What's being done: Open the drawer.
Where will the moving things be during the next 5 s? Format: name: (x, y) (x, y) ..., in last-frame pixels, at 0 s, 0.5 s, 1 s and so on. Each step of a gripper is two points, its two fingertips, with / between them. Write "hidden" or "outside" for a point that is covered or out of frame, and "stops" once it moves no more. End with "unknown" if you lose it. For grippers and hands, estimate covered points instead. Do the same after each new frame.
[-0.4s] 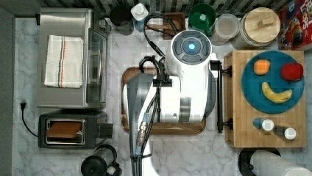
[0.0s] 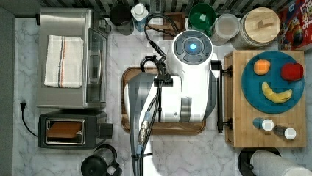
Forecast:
gripper: (186, 88)/(168, 71) (188, 90)/(170, 74) (195, 89)/(172, 79) (211, 88)/(186, 85) (228, 89)/(204, 88) (230, 82)/(207, 82) (233, 79)/(210, 79) (232, 87)/(211, 87) (225, 98)/(205, 98) stops

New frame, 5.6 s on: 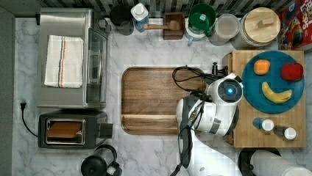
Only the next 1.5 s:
wooden drawer with black handle: (256, 99) (242, 99) (224, 99) (217, 99)
gripper: (219, 97)/(200, 94) (203, 96)/(183, 94) (185, 95)/(166, 94) (177, 93)/(158, 93)

